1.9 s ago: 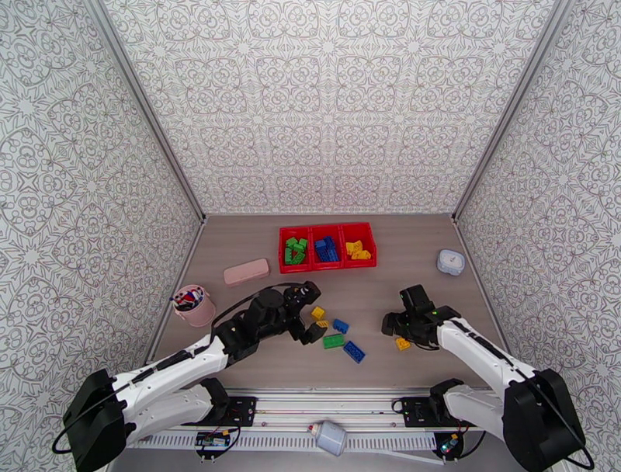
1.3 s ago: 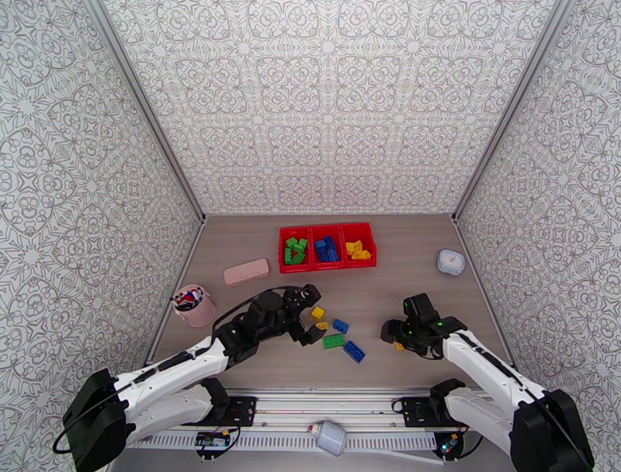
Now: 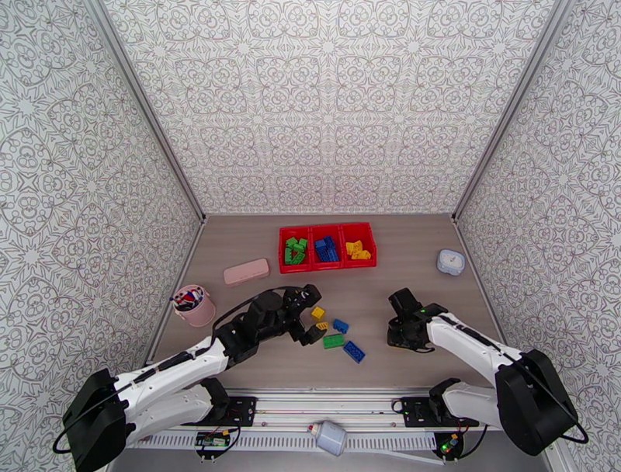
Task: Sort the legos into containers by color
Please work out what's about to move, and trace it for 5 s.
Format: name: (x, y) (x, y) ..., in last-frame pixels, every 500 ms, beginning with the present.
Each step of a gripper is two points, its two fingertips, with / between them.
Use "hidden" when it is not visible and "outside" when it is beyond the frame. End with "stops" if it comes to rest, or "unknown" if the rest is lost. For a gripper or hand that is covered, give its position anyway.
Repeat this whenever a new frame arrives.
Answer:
left gripper: (307, 291)/(326, 325) (307, 290)/(327, 323) (306, 288)/(328, 317) (305, 285)/(329, 311) (305, 285)/(330, 311) (304, 285)/(330, 307) (306, 294)/(329, 310) (310, 304)/(328, 317) (312, 308)/(326, 317) (315, 304)/(326, 311) (332, 264)/(344, 270)
right gripper: (392, 343)/(405, 336) (383, 317)/(396, 311) (367, 278)/(380, 273) (354, 243)/(367, 240) (351, 236)/(369, 233) (352, 239)/(376, 235) (358, 254)/(384, 247) (362, 267)/(389, 257) (364, 269)/(391, 259) (366, 269)/(394, 259) (369, 272)/(401, 262)

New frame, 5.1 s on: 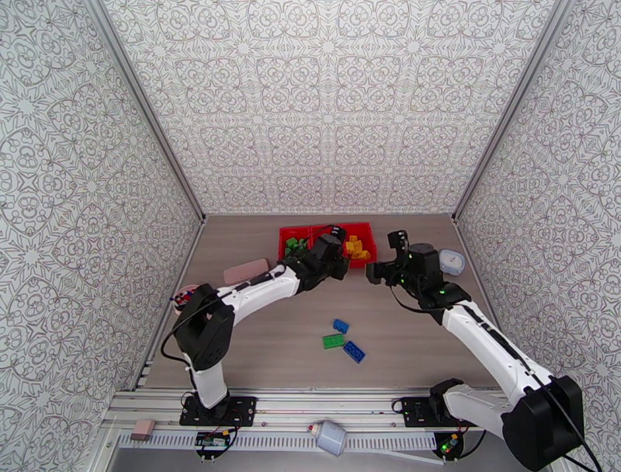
left gripper: (336, 255)/(348, 260) (347, 239)/(360, 243) (346, 237)/(363, 242) (345, 235)/(366, 241) (329, 238)/(352, 244) (309, 243)/(334, 248) (289, 249)/(315, 253) (288, 249)/(315, 253) (285, 255)/(313, 262) (289, 275)/(316, 294) (301, 289)/(322, 320)
right gripper: (370, 273)/(402, 263) (370, 274)/(402, 264) (372, 276)/(405, 266) (375, 278)/(408, 268) (364, 294)/(391, 283) (349, 312)/(369, 302) (334, 331)/(347, 321) (334, 328)/(345, 321) (336, 309)/(347, 303) (336, 275)/(348, 270) (329, 252)/(341, 248)

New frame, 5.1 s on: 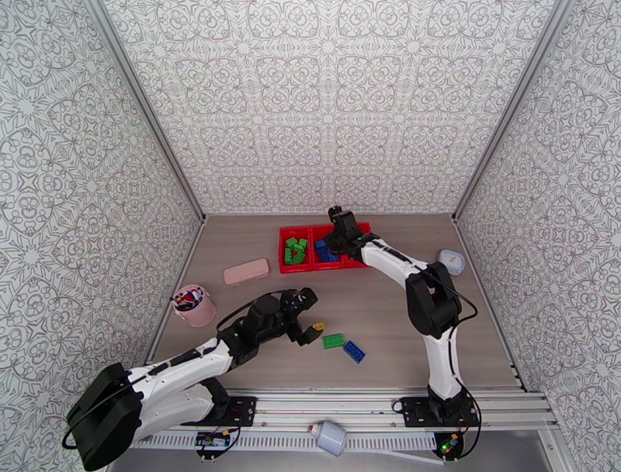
long green lego brick: (333, 341) (333, 341) (333, 341) (333, 341) (334, 342) (333, 339) (326, 320) (305, 284) hidden hidden hidden
left gripper: (304, 292)/(323, 325) (311, 301)/(326, 337) (318, 309)/(329, 349) (322, 318)/(331, 351) (326, 328)/(332, 350) (327, 332)/(332, 346) (319, 314)/(326, 326) (297, 284)/(309, 291) (285, 261)/(299, 265) (285, 248)/(300, 251) (279, 252)/(301, 257)
right gripper: (328, 248)/(340, 244) (330, 248)/(348, 242) (332, 248)/(356, 241) (337, 253)/(362, 245) (342, 260)/(367, 251) (346, 267)/(372, 256) (350, 270)/(377, 258) (341, 278)/(367, 264) (330, 284)/(353, 268) (321, 287)/(343, 270) (326, 292)/(348, 274)

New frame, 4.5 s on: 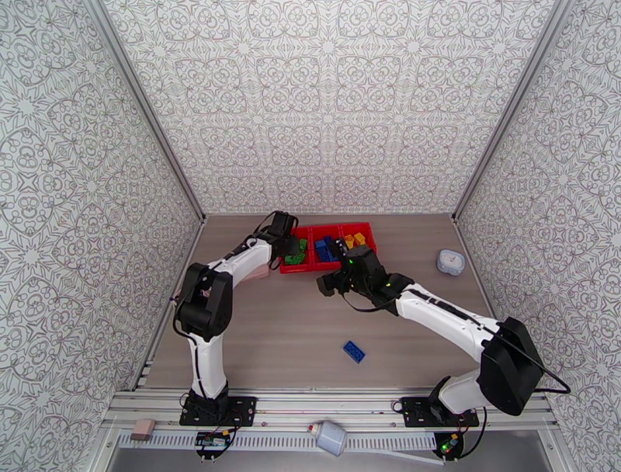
left gripper: (285, 248)/(300, 251) (279, 252)/(301, 257) (274, 256)/(302, 263) (289, 285)/(310, 322) (298, 308)/(310, 354) (298, 309)/(310, 354) (297, 307)/(311, 351) (288, 299)/(311, 336) (280, 292)/(312, 321) (273, 288)/(311, 311) (258, 286)/(296, 303)
right gripper: (321, 287)/(343, 270) (326, 292)/(348, 274) (331, 297)/(353, 278) (340, 334)/(359, 314) (340, 355)/(359, 336) (345, 358)/(361, 343) (347, 346)/(357, 338) (336, 304)/(346, 297) (327, 267)/(338, 261) (323, 249)/(339, 243) (337, 253)/(364, 248)

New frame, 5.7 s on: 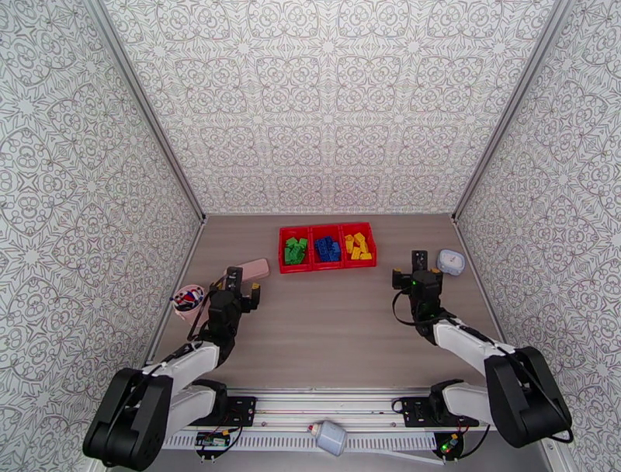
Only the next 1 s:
left gripper: (219, 283)/(256, 286) (211, 277)/(248, 278) (207, 273)/(244, 274)

